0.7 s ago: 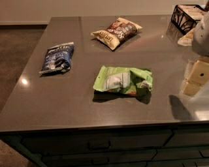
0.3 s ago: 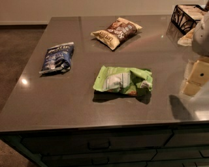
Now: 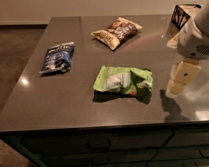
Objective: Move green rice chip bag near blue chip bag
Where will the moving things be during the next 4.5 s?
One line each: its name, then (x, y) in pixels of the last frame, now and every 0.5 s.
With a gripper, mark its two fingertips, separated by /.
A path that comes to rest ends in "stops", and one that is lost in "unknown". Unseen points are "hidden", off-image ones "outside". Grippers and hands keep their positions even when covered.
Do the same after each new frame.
green rice chip bag: (123, 81) (123, 81) (123, 81) (121, 78) (114, 72) (102, 64) (88, 58) (81, 55) (81, 58) (83, 62)
robot gripper: (170, 96)/(168, 45) (148, 95)/(150, 52) (135, 92)/(137, 65) (127, 88)/(129, 76) (119, 80)/(121, 73) (108, 71)/(110, 65) (95, 64)/(96, 58) (87, 61)/(89, 55) (84, 62)/(89, 50) (83, 64)/(90, 45)

